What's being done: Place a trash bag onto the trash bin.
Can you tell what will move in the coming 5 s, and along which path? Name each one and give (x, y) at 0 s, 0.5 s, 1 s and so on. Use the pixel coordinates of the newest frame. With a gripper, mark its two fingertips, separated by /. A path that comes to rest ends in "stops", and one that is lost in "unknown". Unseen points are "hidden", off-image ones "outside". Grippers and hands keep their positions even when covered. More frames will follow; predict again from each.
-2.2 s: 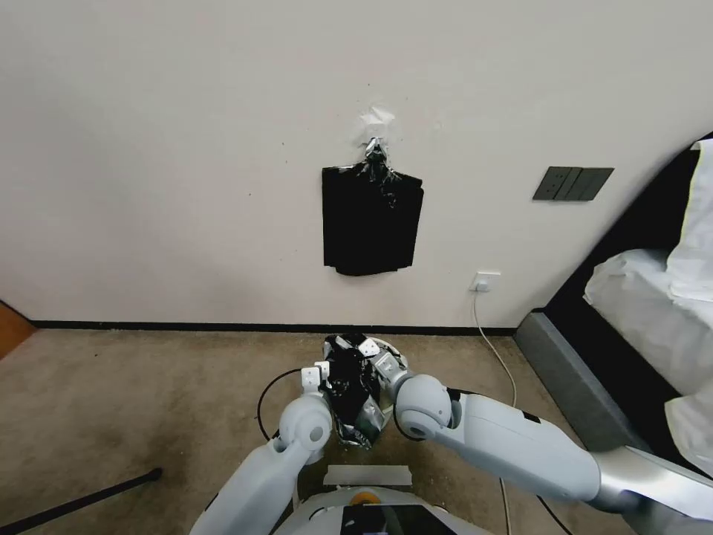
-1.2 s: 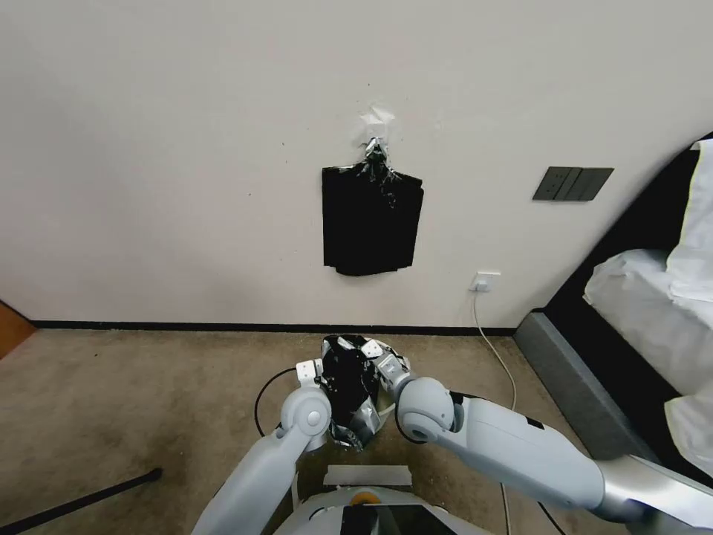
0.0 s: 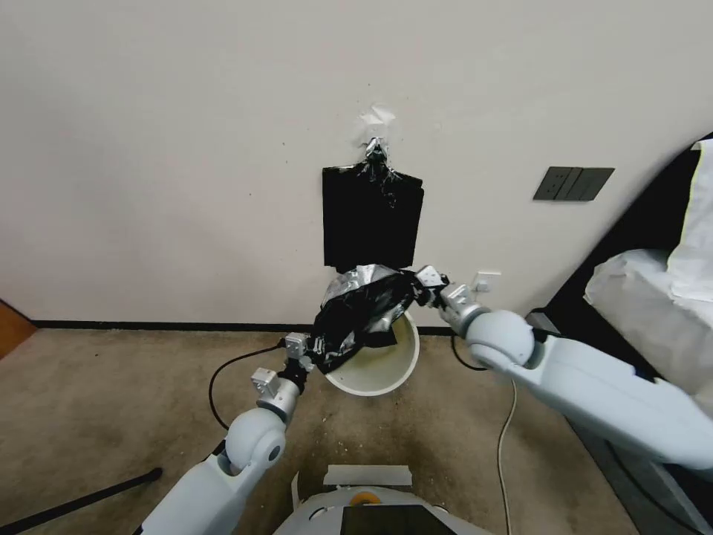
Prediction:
black trash bag: (362, 315) (364, 317) (356, 321) (350, 325) (347, 329) (354, 338) (356, 342) (352, 341) (352, 346) stops
white round trash bin: (370, 349) (362, 334) (359, 335) (351, 338) (346, 342) (352, 352) (353, 355) (350, 349) stops
robot's left gripper: (326, 323)/(326, 323) (316, 304)/(317, 304) (315, 312)/(316, 312) (305, 325)/(306, 325) (304, 335)/(305, 335) (312, 343)/(313, 342) (314, 345)/(315, 345) (312, 344)/(312, 344) (311, 342)/(312, 342) (315, 350)/(316, 350) (313, 353)/(313, 352)
robot's right gripper: (409, 273)/(409, 273) (416, 312)/(416, 312) (407, 322)/(405, 323) (434, 324)/(413, 334) (410, 333)/(378, 370) (396, 335)/(375, 365) (387, 346)/(382, 355) (379, 358)/(379, 359) (369, 399)/(369, 400) (381, 399)/(381, 400) (380, 397)/(378, 402)

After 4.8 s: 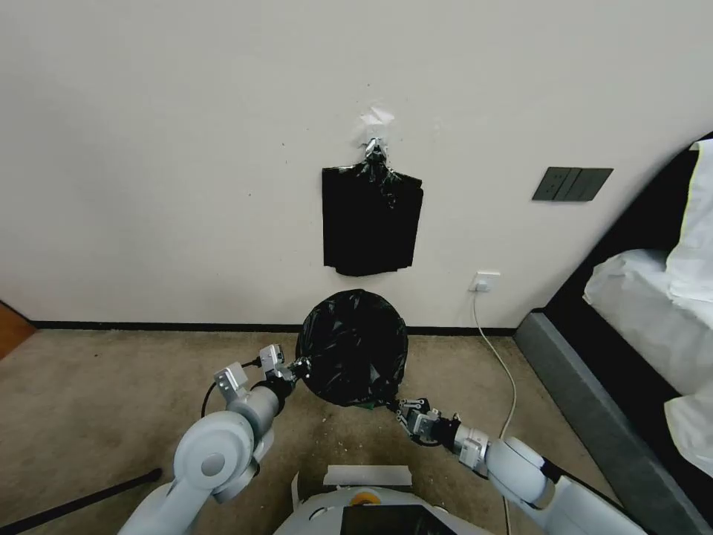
black trash bag: (352, 349) (345, 346) (338, 340) (356, 355) (365, 363) (367, 364) (370, 366) stops
white round trash bin: (352, 347) (345, 342) (339, 339) (356, 354) (365, 362) (367, 364) (370, 366) stops
robot's left gripper: (314, 354)/(314, 354) (306, 347)/(307, 347) (301, 338)/(301, 338) (318, 344)/(318, 344) (324, 348)/(324, 348) (325, 347)/(326, 347) (327, 347)/(328, 347) stops
robot's right gripper: (379, 398)/(379, 398) (388, 397)/(381, 414) (385, 389)/(367, 423) (383, 363)/(377, 368) (354, 359)/(354, 359) (351, 356)/(350, 357) (355, 352)/(355, 352) (359, 352)/(359, 353) (362, 353)/(362, 353) stops

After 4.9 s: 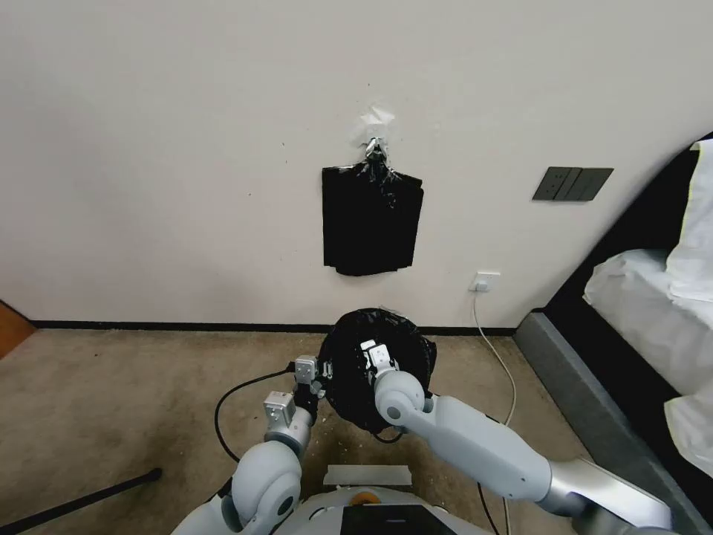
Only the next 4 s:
black trash bag: (375, 368) (372, 370) (369, 374) (362, 384) (358, 387) stops
white round trash bin: (374, 366) (371, 367) (368, 372) (362, 385) (358, 389) stops
robot's left gripper: (330, 349)/(331, 349) (331, 350)/(331, 350) (326, 358)/(326, 358) (323, 379)/(323, 379) (321, 383)/(322, 383) (316, 382)/(330, 378) (271, 348)/(305, 346) (226, 353)/(269, 353) (227, 353)/(269, 352)
robot's right gripper: (363, 356)/(363, 356) (364, 356)/(364, 356) (368, 361)/(355, 366) (390, 362)/(359, 373) (394, 365)/(359, 376) (403, 362)/(369, 371) (437, 342)/(401, 351) (470, 353)/(430, 354) (469, 353)/(429, 353)

